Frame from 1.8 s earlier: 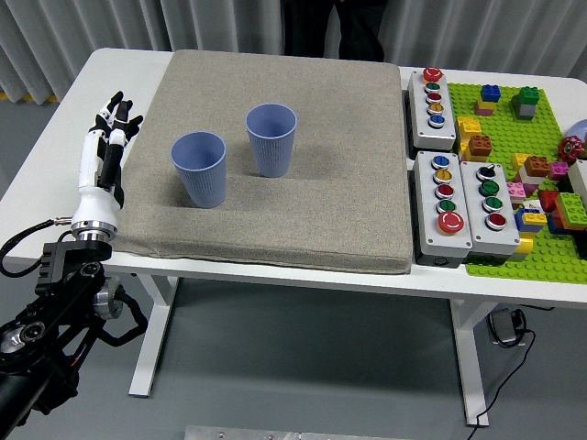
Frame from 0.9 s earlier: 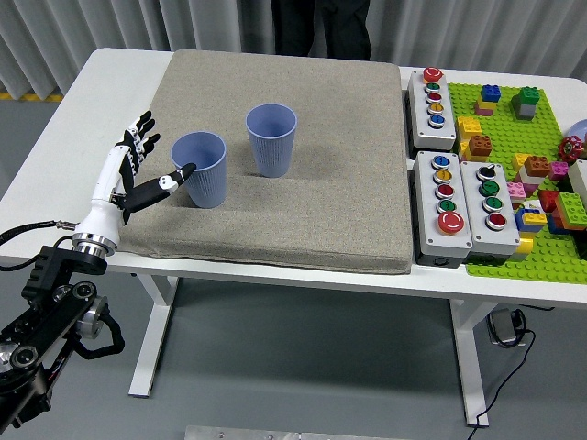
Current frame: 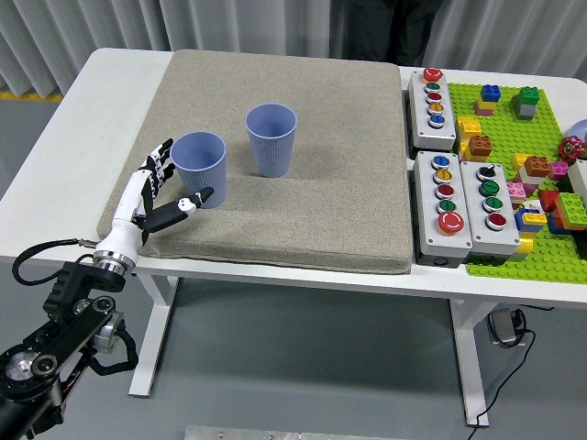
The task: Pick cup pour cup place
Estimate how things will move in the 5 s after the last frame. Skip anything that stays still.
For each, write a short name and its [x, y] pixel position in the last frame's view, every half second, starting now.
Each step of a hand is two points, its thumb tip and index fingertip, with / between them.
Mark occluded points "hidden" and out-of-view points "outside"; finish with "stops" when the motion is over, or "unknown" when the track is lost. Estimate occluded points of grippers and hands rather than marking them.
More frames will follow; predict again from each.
blue ribbed plastic cup: [202, 169] [202, 169] [202, 169] [202, 169] [202, 169] [202, 169] [200, 167] [202, 169] [200, 163] [199, 146] [208, 127]
left robot hand: [212, 190]/[172, 139] [215, 187]/[174, 139] [223, 185]/[182, 138] [230, 183]/[188, 137] [230, 182]/[188, 137] [231, 176]/[189, 130] [230, 173]/[193, 139] [232, 176]/[198, 145] [230, 169]/[197, 139] [226, 155]/[195, 121] [234, 147]/[207, 106]
human hand on the left: outside outside outside outside outside [328, 1]/[333, 6] [368, 16]/[370, 31] [377, 23]/[380, 39] [371, 24]/[375, 40] [358, 18]/[362, 34] [352, 13]/[355, 28]
human hand on the right: outside outside outside outside outside outside [331, 10]/[330, 18] [334, 17]/[331, 25] [328, 21]/[324, 28] [313, 10]/[310, 17] [307, 2]/[304, 8]

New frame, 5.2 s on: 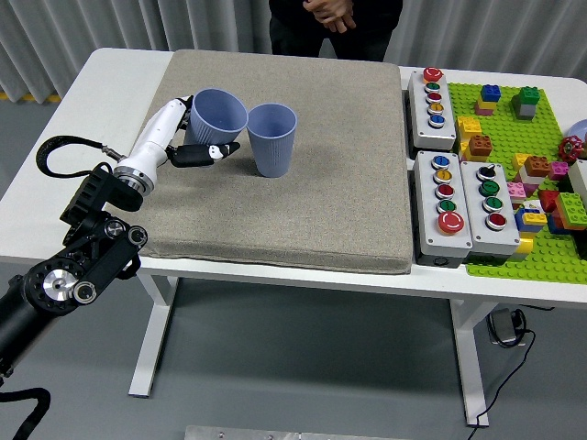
blue ribbed plastic cup: [215, 120] [218, 104] [226, 93] [226, 95] [230, 92] [229, 93] [231, 95] [232, 91] [230, 86] [234, 79] [229, 82]
left robot hand: [239, 145]/[215, 102] [241, 131]/[220, 85] [242, 125]/[230, 79] [238, 127]/[231, 80] [240, 124]/[237, 77] [237, 124]/[237, 78] [238, 125]/[239, 79] [239, 121]/[242, 76] [237, 115]/[240, 71] [239, 109]/[244, 63] [234, 111]/[240, 67]

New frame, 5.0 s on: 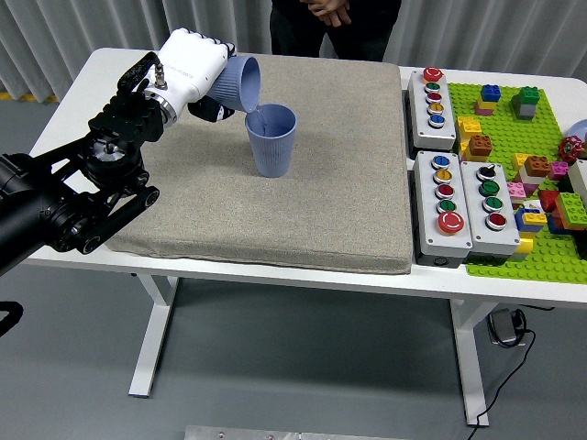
blue ribbed plastic cup: [229, 82] [232, 85] [236, 88] [239, 86] [241, 87] [237, 76] [216, 46] [169, 50] [172, 92] [178, 129] [184, 151]
left robot hand: [234, 111]/[240, 67] [236, 114]/[243, 70] [238, 115]/[247, 72] [240, 114]/[250, 71] [242, 115]/[253, 71] [242, 105]/[248, 60] [237, 74]/[221, 25] [205, 59]/[163, 33] [207, 99]/[165, 73] [212, 135]/[172, 111] [216, 155]/[179, 130]
human hand on the left: [348, 7]/[350, 22] [350, 6]/[352, 21] [352, 6]/[354, 22] [352, 8]/[355, 24] [350, 11]/[354, 26] [350, 12]/[353, 27] [357, 12]/[360, 27] [378, 14]/[380, 28] [378, 11]/[377, 24] [338, 11]/[336, 25] [301, 16]/[305, 29]
human hand on the right: [305, 0]/[307, 6] [306, 0]/[308, 5] [306, 0]/[309, 5] [305, 0]/[304, 5] [304, 0]/[302, 5] [304, 0]/[303, 6] [312, 0]/[311, 5] [337, 1]/[334, 8] [339, 2]/[336, 9] [304, 7]/[299, 16] [260, 7]/[257, 15]

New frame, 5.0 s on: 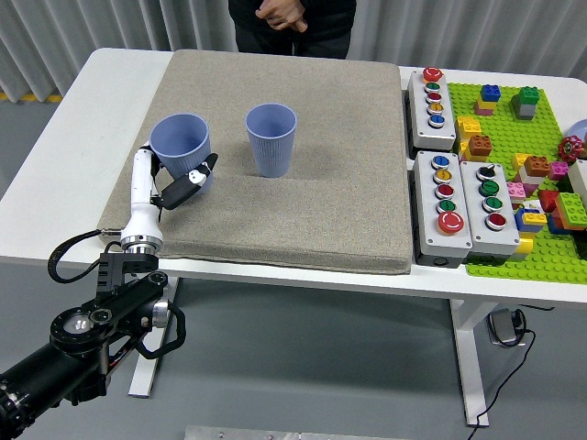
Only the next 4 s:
blue ribbed plastic cup: [184, 151] [187, 160] [184, 166] [182, 170] [183, 170] [185, 170] stops
left robot hand: [216, 155]/[179, 130] [218, 163]/[182, 138] [215, 169]/[180, 144] [213, 173]/[177, 148] [214, 173]/[178, 147] [215, 172]/[179, 147] [216, 173]/[181, 147] [222, 179]/[178, 138] [216, 182]/[170, 139]
human hand on the left: [301, 16]/[305, 29] [307, 18]/[311, 33] [345, 28]/[349, 43] [371, 32]/[374, 48] [383, 33]/[385, 48] [365, 31]/[366, 46] [316, 25]/[315, 39] [303, 33]/[301, 49] [277, 44]/[272, 50]
human hand on the right: [260, 7]/[257, 15] [267, 10]/[263, 16] [308, 20]/[304, 26] [338, 24]/[333, 30] [348, 27]/[342, 33] [325, 27]/[321, 33] [275, 27]/[282, 33] [258, 30]/[261, 38] [304, 50]/[294, 62]

